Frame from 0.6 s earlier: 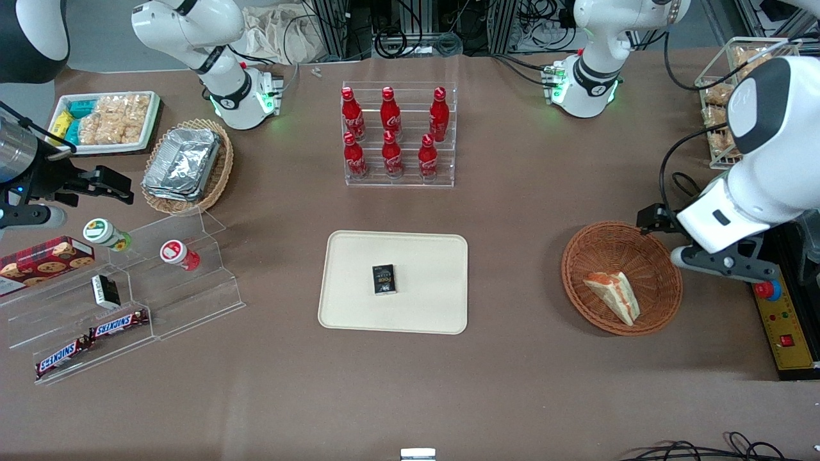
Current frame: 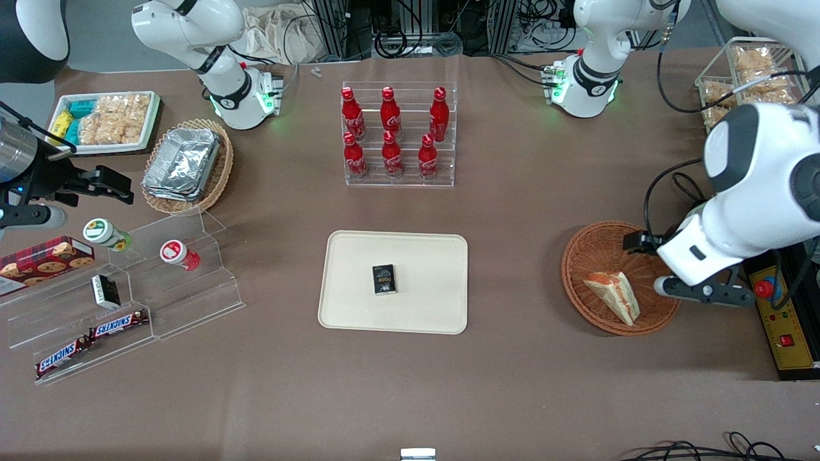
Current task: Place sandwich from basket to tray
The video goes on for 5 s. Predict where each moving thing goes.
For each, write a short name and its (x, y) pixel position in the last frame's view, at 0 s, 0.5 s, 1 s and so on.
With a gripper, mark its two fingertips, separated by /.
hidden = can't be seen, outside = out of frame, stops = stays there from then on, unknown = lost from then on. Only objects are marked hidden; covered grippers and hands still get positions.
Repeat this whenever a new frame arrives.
wrapped triangular sandwich: (615, 295) (615, 295) (615, 295) (614, 295) (609, 294) (606, 278) hidden hidden hidden hidden (445, 292)
gripper: (629, 259)/(677, 265) (622, 296)/(660, 286) (610, 302)/(642, 285) (602, 304)/(630, 287) (613, 306)/(625, 298) (590, 275)/(599, 272) (455, 266)/(463, 266) (445, 280)/(453, 280) (439, 287)/(446, 287) (439, 294)/(468, 296) (526, 293)/(571, 290)

